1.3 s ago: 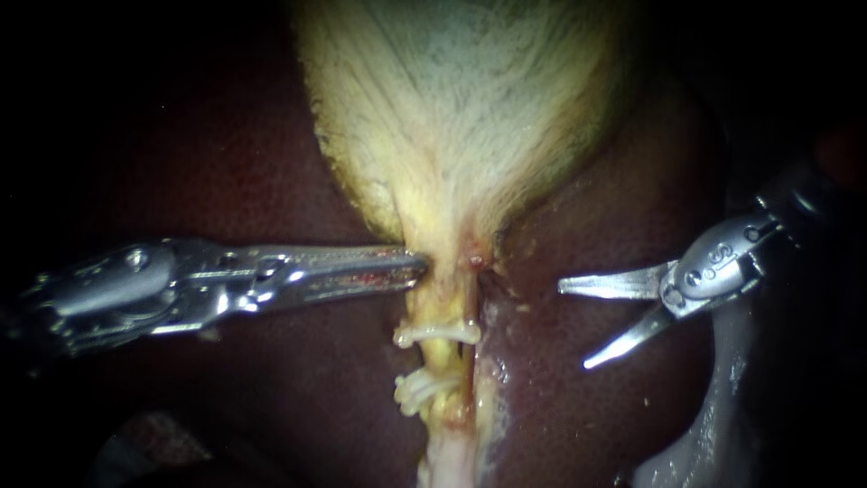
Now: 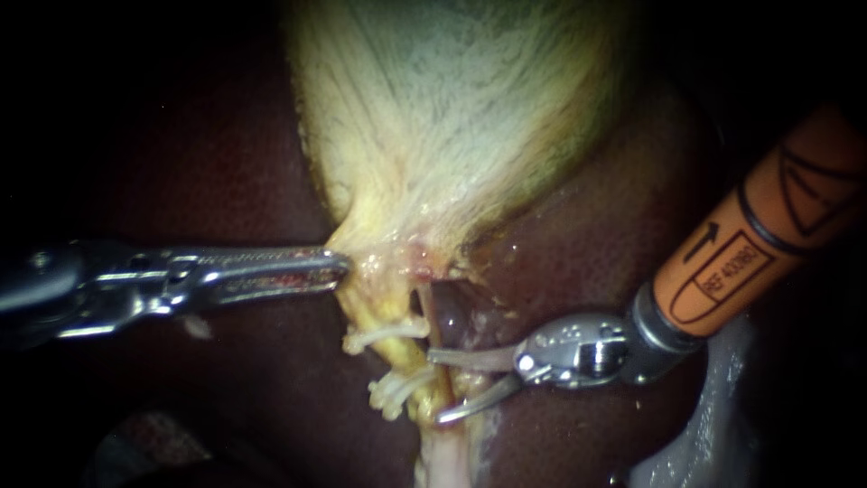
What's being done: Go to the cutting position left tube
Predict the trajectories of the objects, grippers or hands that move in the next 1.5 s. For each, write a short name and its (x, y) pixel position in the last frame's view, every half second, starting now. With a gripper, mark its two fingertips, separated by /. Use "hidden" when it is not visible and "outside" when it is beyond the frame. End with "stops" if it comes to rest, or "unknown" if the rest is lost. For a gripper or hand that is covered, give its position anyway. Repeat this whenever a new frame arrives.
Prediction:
left gripper: (349, 260)/(344, 275) (348, 272)/(343, 286) (349, 279)/(344, 293) (355, 283)/(349, 297)
right gripper: (428, 355)/(438, 420) (408, 351)/(415, 411) (412, 347)/(416, 403) (402, 366)/(387, 415)

